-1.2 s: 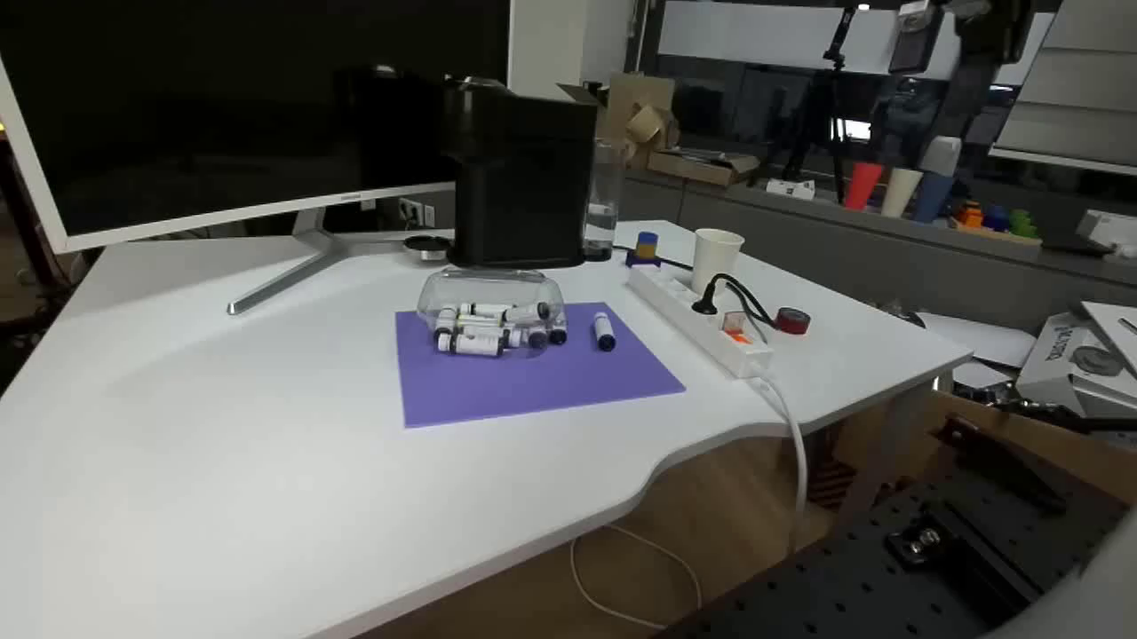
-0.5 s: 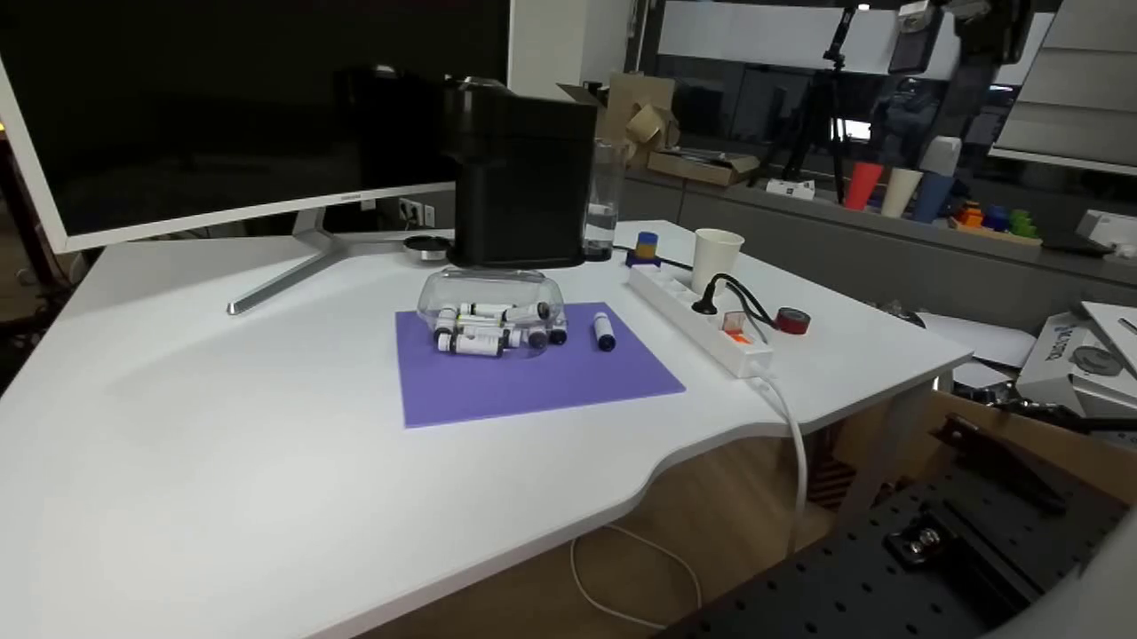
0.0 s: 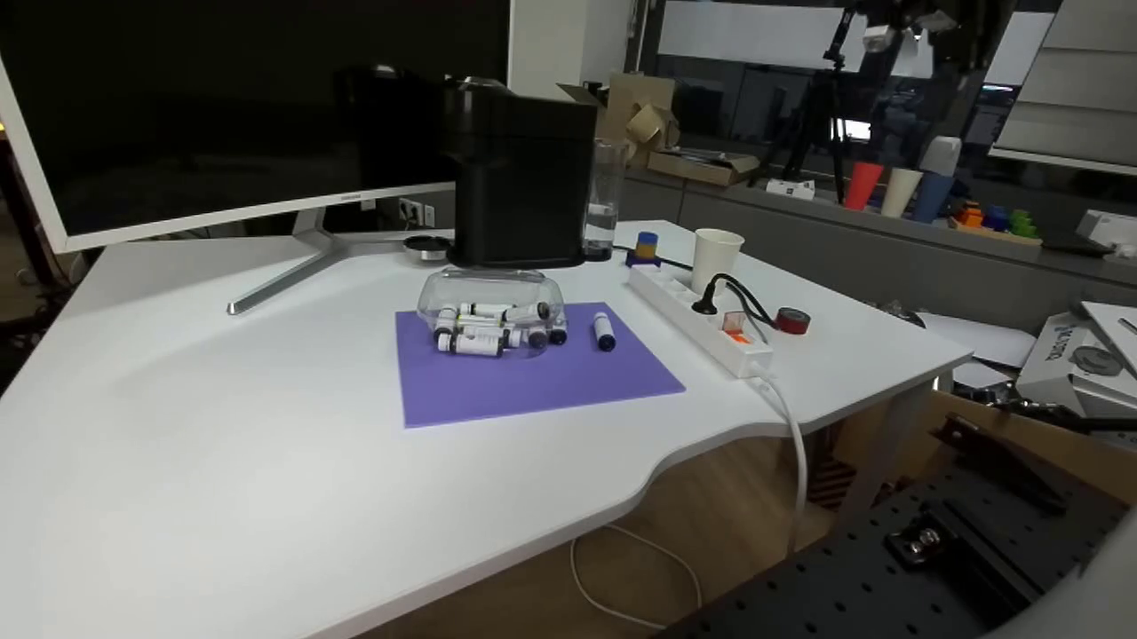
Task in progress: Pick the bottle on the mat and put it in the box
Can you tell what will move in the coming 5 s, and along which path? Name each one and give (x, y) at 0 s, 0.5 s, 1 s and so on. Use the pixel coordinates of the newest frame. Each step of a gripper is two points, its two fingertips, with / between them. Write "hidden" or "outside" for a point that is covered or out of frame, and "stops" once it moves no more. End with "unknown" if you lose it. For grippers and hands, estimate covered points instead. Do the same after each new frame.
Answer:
small white bottle with dark cap: (604, 330) (604, 330) (604, 330) (604, 330) (604, 330) (604, 330) (602, 328) (587, 308) (573, 288) (551, 280) (513, 293)
gripper: (923, 118)/(870, 91) (812, 179)/(757, 176) (732, 243)/(677, 241) (700, 275)/(646, 273) (670, 293)/(615, 293) (650, 318)/(595, 318) (629, 327)/(590, 326) (606, 324)/(590, 324) (592, 285)/(577, 285) (546, 266)/(531, 268) (511, 266)/(496, 269)

